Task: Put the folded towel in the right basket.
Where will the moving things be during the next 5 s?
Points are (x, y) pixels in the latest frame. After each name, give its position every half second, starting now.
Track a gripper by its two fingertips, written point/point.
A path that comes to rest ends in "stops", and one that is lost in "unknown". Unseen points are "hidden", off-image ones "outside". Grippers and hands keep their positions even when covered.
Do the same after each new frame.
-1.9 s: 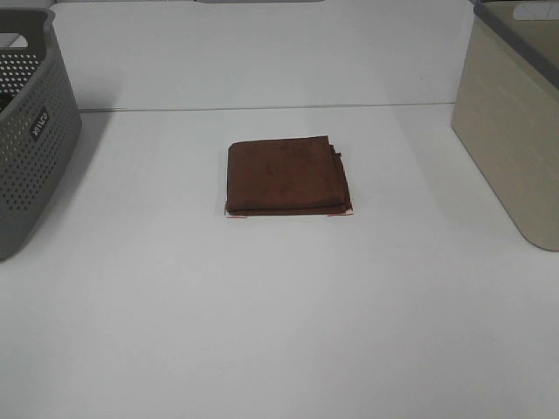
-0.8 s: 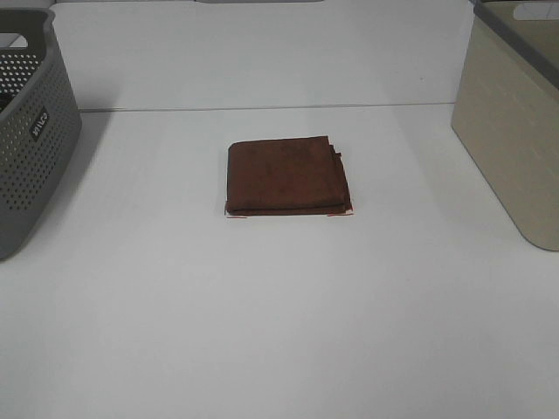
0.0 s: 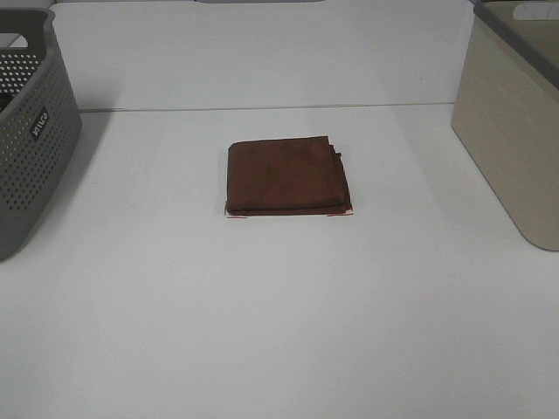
black robot gripper: outside outside outside outside outside outside outside (418, 17)/(482, 22) (364, 82)/(418, 91) (329, 136)/(374, 152) (314, 162)/(351, 176)

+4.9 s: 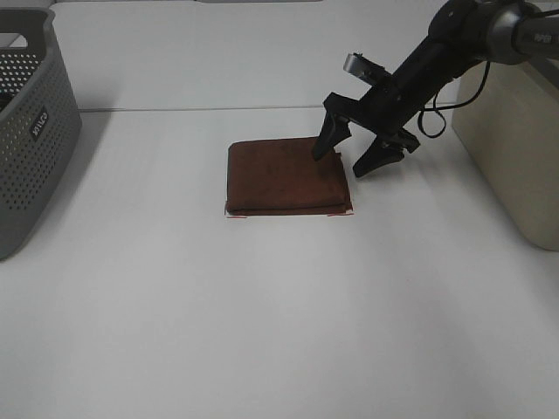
folded brown towel: (286, 176) (279, 177) (283, 161) (325, 93) (397, 27) (531, 12) (553, 46) (556, 58) hidden hidden hidden
black robot gripper: (315, 159)/(357, 175) (311, 170)/(334, 176) (308, 155)/(317, 154) (309, 98)/(316, 97) outside outside outside outside outside outside outside

